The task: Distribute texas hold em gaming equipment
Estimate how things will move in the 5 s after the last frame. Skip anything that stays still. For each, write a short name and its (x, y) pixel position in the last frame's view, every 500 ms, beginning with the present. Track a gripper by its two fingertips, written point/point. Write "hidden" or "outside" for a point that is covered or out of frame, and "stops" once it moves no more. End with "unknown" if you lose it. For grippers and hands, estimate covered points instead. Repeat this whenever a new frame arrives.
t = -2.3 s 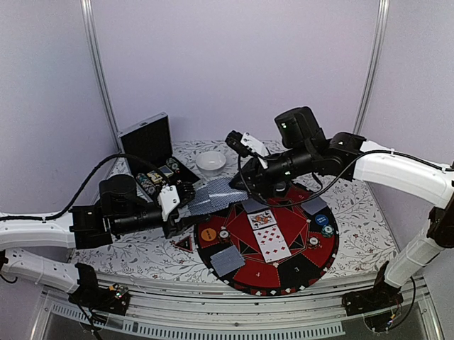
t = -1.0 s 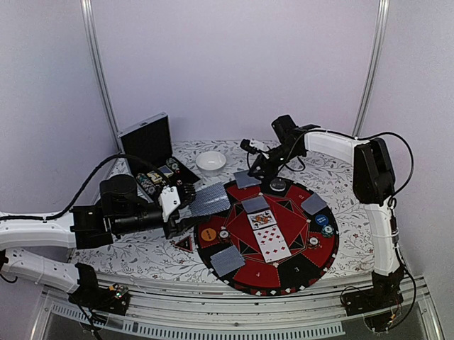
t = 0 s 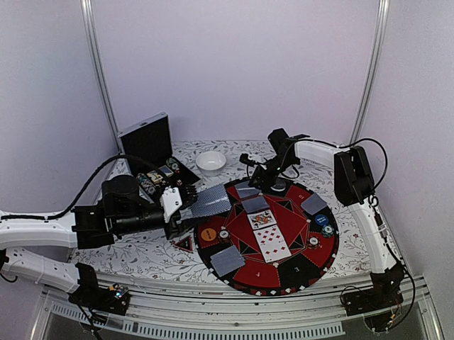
deck of blue-backed cards: (209, 201) (209, 201) (209, 201) (205, 194) (182, 205) (152, 230) (152, 233) stops
robot's left gripper: (203, 199)/(209, 217) (203, 199)/(209, 218) (203, 199)/(209, 217) (203, 197)/(210, 214) (171, 211)/(184, 218) (146, 237)/(159, 238) (145, 243)/(160, 242) (144, 241)/(166, 239) (133, 225)/(158, 218) (118, 206)/(144, 199) (116, 199)/(142, 193)
robot's right gripper: (251, 185)/(251, 184) (252, 188)/(253, 185) (251, 186)/(253, 179) (244, 150)/(253, 135) (240, 158)/(252, 139) (226, 169)/(239, 145) (220, 177)/(234, 153) (206, 198)/(221, 176) (187, 233)/(205, 219) (176, 252)/(193, 238) (170, 249)/(186, 235)

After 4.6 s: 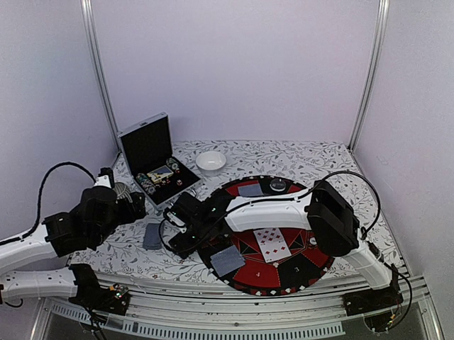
black and red triangular marker: hidden hidden hidden (187, 262) (187, 262) (186, 263) (220, 244) (290, 202) (297, 213) (300, 221) (302, 223)
robot's right gripper: (175, 251)/(192, 237) (170, 252)/(184, 237) (164, 277)/(175, 254) (183, 280)/(186, 254) (190, 277)/(189, 253) (191, 274)/(190, 256) (171, 249)/(172, 230) (279, 198)/(292, 194) (298, 217)/(312, 214) (294, 224)/(308, 220) (286, 216)/(310, 211)

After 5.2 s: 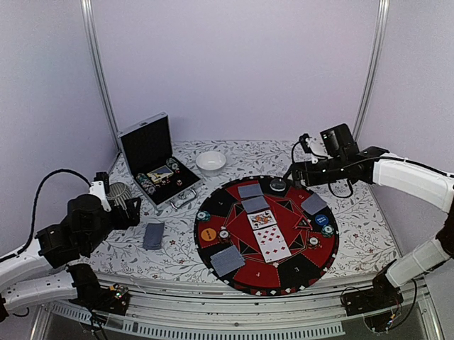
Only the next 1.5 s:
robot's left gripper: (114, 202)/(140, 200) (88, 189)/(112, 179) (90, 188)/(115, 184) (100, 179)/(125, 179)
robot's right gripper: (285, 178)/(309, 175) (353, 161)/(375, 164) (351, 177)/(371, 180) (344, 174)/(364, 172)

